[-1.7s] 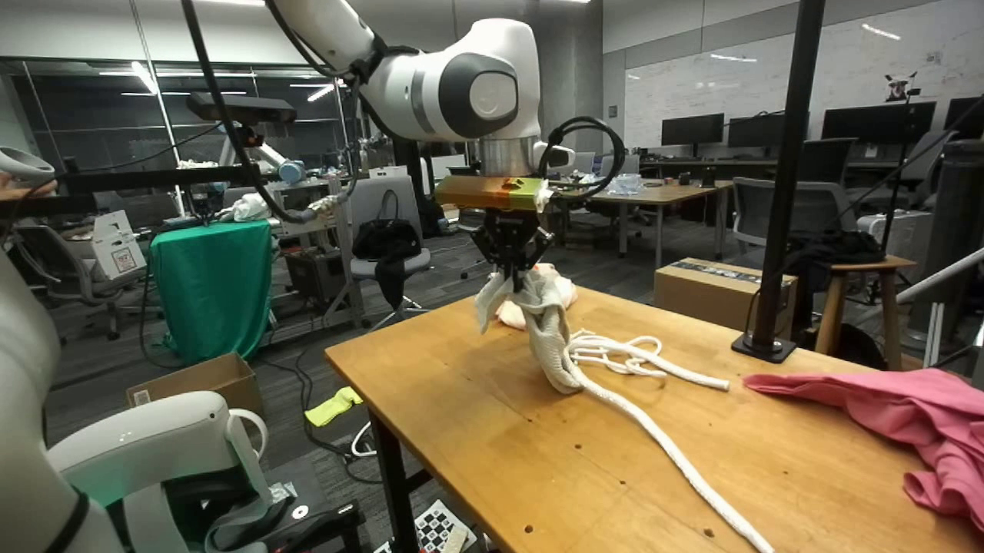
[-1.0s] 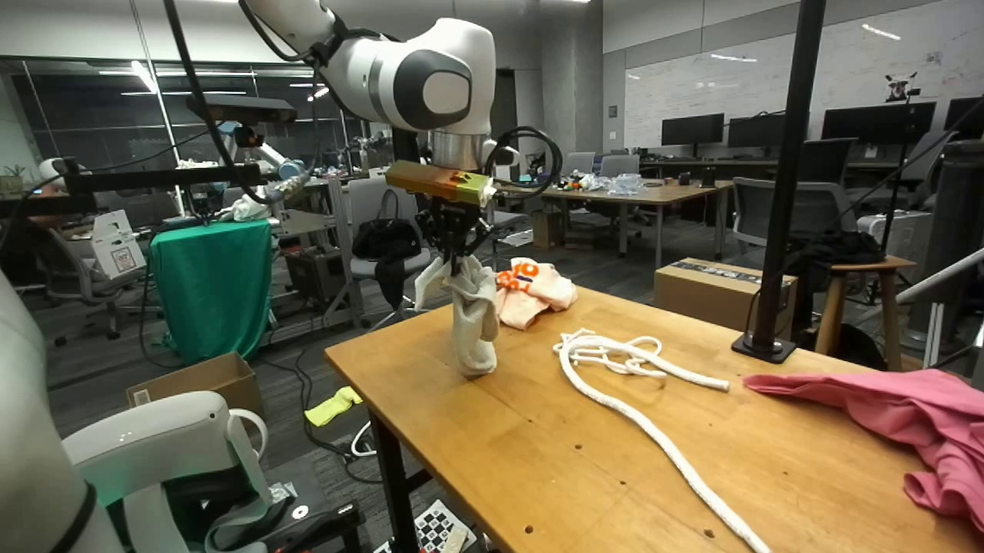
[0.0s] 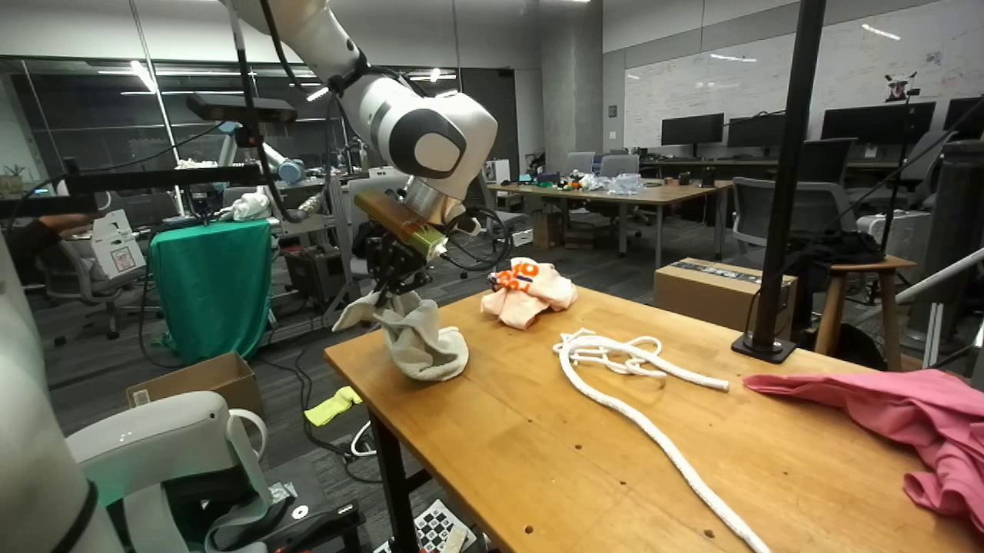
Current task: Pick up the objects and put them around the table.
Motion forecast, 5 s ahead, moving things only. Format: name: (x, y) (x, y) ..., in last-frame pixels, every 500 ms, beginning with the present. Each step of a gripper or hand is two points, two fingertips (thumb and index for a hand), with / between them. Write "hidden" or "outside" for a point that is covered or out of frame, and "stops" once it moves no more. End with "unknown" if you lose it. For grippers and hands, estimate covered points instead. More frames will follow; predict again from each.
off-white towel: (412, 338) (406, 345) (399, 352) stops
human hand: (61, 217)/(101, 218) (64, 217)/(107, 221) (67, 217)/(113, 225) (67, 225)/(110, 233) (65, 238)/(102, 245) (66, 249)/(98, 253) (70, 252)/(105, 257) (73, 258)/(108, 263) (73, 263)/(106, 269) (71, 268)/(102, 273) (70, 272)/(97, 277)
gripper: (379, 306)/(375, 303) (377, 304)/(372, 299) (401, 310)/(377, 289) (468, 325)/(424, 311) (533, 338)/(484, 344) (566, 334)/(519, 347) (572, 341)/(525, 354) (576, 343)/(530, 353) (587, 346)/(541, 355) (596, 355)/(550, 363) (596, 366)/(570, 370)

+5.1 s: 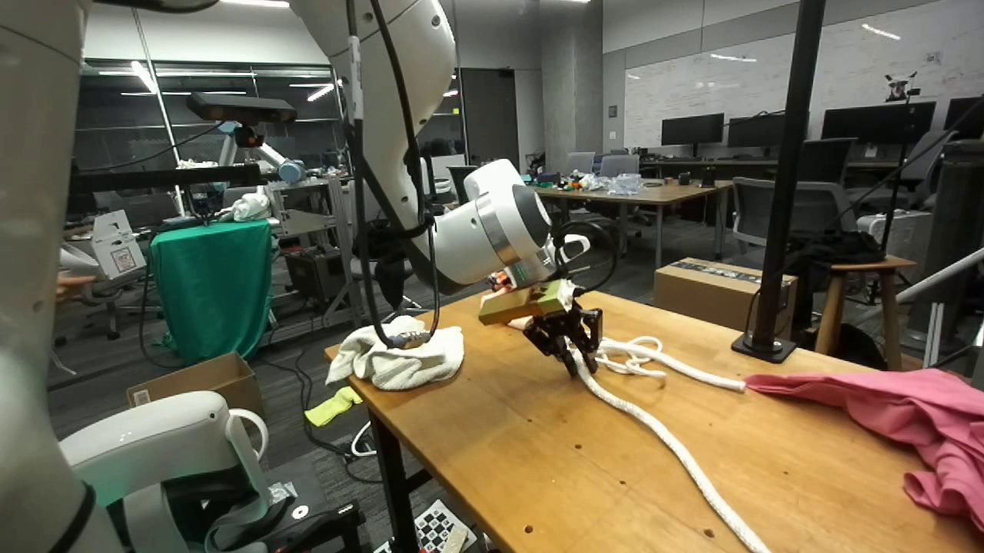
thick white rope: (669, 430) (673, 435) (667, 444) (676, 448) (679, 410) (639, 347) (594, 282) (556, 218) (549, 233) (554, 282) (578, 318)
gripper: (593, 369)/(574, 371) (584, 382)/(579, 382) (593, 398)/(586, 397) (619, 402)/(611, 401) (625, 337)/(618, 335) (609, 240)/(602, 239) (576, 181)/(569, 179) (544, 137)/(538, 135) (541, 155)/(536, 152) (537, 210)/(532, 206) (572, 248)/(567, 244)

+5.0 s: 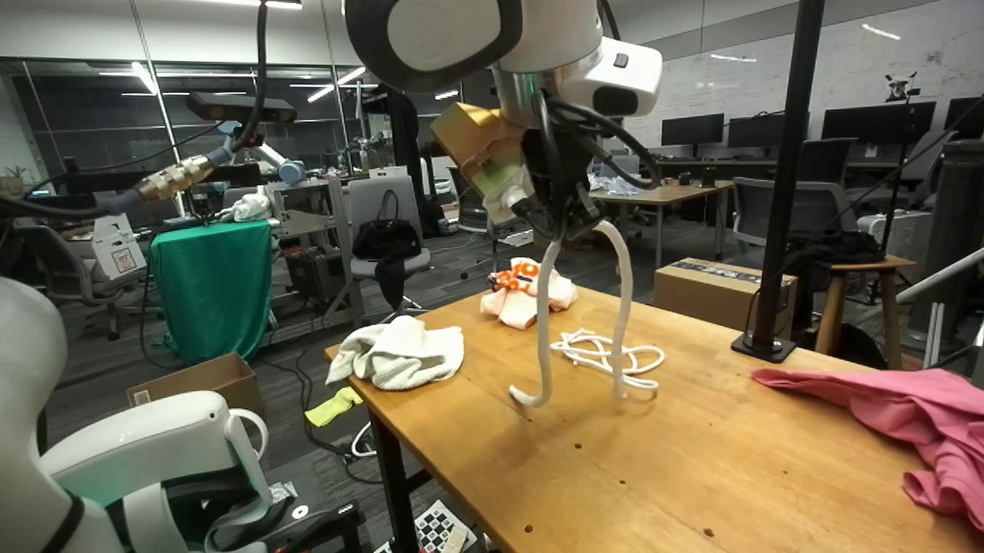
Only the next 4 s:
thick white rope: (578, 318) (631, 368) (643, 398) (647, 409) (651, 421) (647, 481) (646, 504) stops
gripper: (572, 248)/(567, 244) (625, 302)/(621, 296) (628, 353)/(625, 346) (623, 383)/(609, 362) (628, 393)/(591, 348) (631, 400)/(587, 367) (620, 374)/(569, 358) (553, 291)/(490, 286) (480, 210)/(406, 208)

